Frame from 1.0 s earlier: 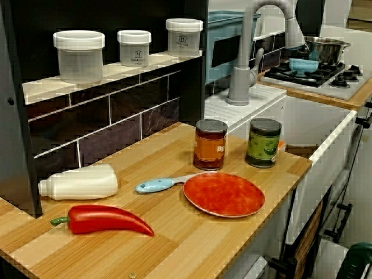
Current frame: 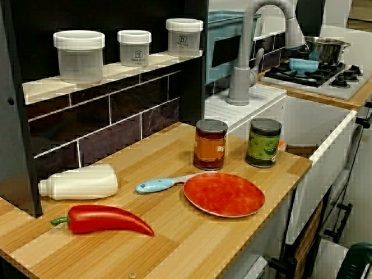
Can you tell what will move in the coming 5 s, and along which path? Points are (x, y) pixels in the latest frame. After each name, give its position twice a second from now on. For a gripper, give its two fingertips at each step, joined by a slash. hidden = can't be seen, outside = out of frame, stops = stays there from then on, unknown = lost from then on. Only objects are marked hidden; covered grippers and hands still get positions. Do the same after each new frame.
black robot gripper: outside outside (357, 52)/(359, 51) (344, 66)/(347, 65) (334, 70)/(337, 69) (316, 73)/(319, 71) (305, 80)/(308, 78) (305, 91)/(307, 90) (304, 103)/(307, 102) (296, 110)/(298, 109) (282, 115)/(284, 114)

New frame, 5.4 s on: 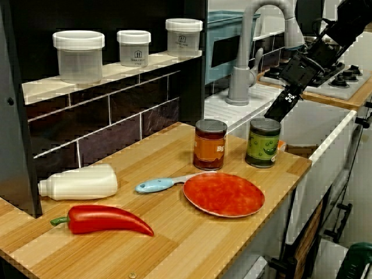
green labeled can: (263, 143) (263, 143) (263, 143) (263, 143) (263, 143) (261, 144) (256, 147) (254, 149) (254, 149) (249, 151) (246, 153)
black robot gripper: (270, 119)/(273, 117) (266, 117)/(268, 115) (262, 116)/(265, 114) (263, 117)/(265, 116) (263, 119)/(266, 118) (262, 121)/(265, 119) (254, 122)/(257, 120) (259, 126)/(262, 124) (272, 131)/(275, 130) (264, 132)/(267, 130) (260, 133)/(263, 131)

